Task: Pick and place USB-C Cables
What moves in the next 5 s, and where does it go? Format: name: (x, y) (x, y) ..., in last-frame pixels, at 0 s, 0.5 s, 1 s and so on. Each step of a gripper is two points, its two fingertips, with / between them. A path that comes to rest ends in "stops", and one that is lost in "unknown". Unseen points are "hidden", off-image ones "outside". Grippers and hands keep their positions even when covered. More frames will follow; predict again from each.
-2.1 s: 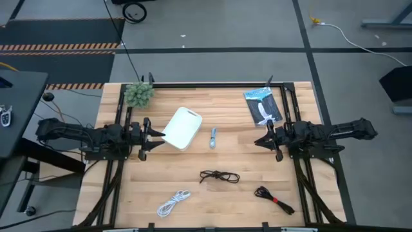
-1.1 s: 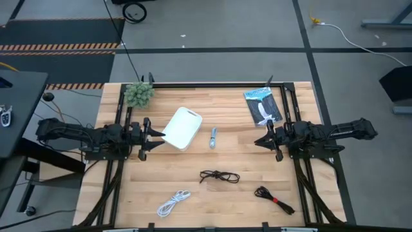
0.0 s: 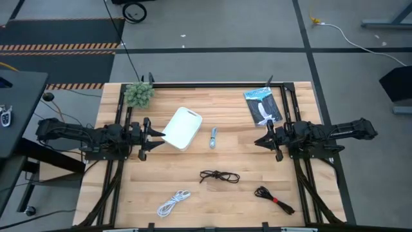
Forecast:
robot's right gripper: (255, 144)/(254, 142) (255, 144)/(254, 142) (255, 144)/(254, 142) (255, 142)/(255, 140) (260, 138)/(259, 136) (254, 135)/(254, 134) (246, 140)/(245, 139) (235, 149)/(234, 147) (220, 161)/(219, 155) (213, 175)/(212, 165) (211, 183)/(210, 171)

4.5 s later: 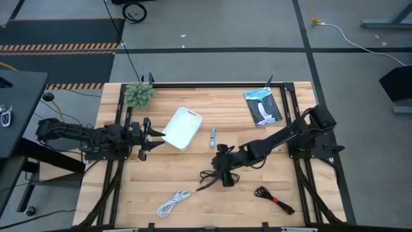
black bundled cable: (220, 177) (220, 177) (220, 177) (220, 177) (220, 176) (219, 170) (208, 153) (195, 138) (187, 129) (181, 129) (181, 130)
robot's right gripper: (213, 175)/(212, 165) (211, 183)/(210, 171) (215, 183)/(214, 172) (216, 181)/(215, 170) (219, 176)/(218, 171) (218, 169)/(218, 166) (206, 147)/(205, 144) (189, 134)/(188, 131) (184, 126)/(183, 123) (176, 135)/(175, 132) (180, 131)/(180, 128)

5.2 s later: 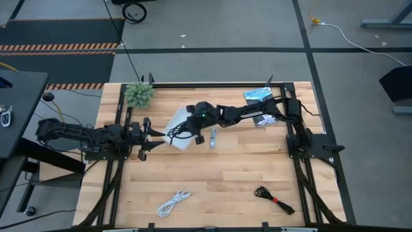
robot's right gripper: (181, 130)/(181, 127) (186, 133)/(184, 127) (190, 132)/(187, 123) (216, 140)/(212, 133) (216, 149)/(210, 141) (214, 151)/(209, 143) (213, 149)/(209, 143) (213, 143)/(211, 140) (210, 138)/(210, 138) (221, 137)/(219, 131) (221, 136)/(219, 132)

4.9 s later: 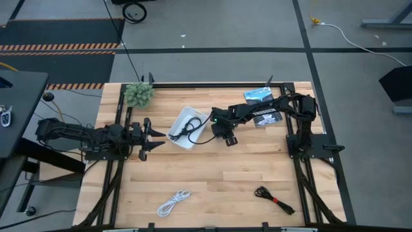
robot's right gripper: (221, 136)/(219, 131) (217, 135)/(216, 135) (196, 136)/(196, 136) (188, 131)/(187, 129) (190, 136)/(188, 130) (192, 180)/(188, 173) (198, 181)/(195, 173) (206, 158)/(203, 150) (236, 163)/(237, 155) (259, 195)/(263, 189) (273, 208)/(278, 202)

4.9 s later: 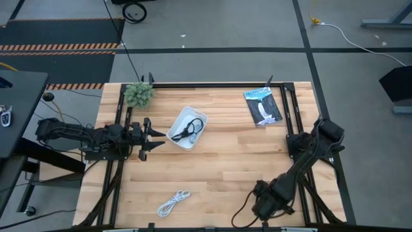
robot's right gripper: (273, 209)/(278, 203) (274, 207)/(278, 201) (282, 204)/(287, 198) (279, 201)/(283, 195) (277, 204)/(282, 196) (277, 205)/(281, 196) (274, 203)/(277, 196) (274, 202)/(276, 197) (273, 203)/(274, 201) (274, 203)/(275, 201) (275, 197)/(276, 195)

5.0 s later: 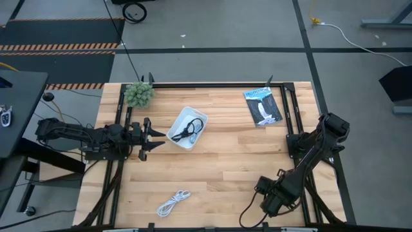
black cable with red tie: (274, 197) (270, 191) (266, 184) (262, 177) (249, 167) (234, 156) (220, 146) (207, 141) hidden hidden hidden
robot's right gripper: (275, 197)/(276, 195) (273, 192)/(274, 190) (271, 183)/(272, 181) (266, 178)/(267, 176) (249, 162)/(249, 159) (231, 149)/(231, 147) (219, 147)/(219, 145) (207, 144)/(207, 142) (186, 133)/(185, 131) (187, 129)/(186, 127) (192, 128)/(188, 124)

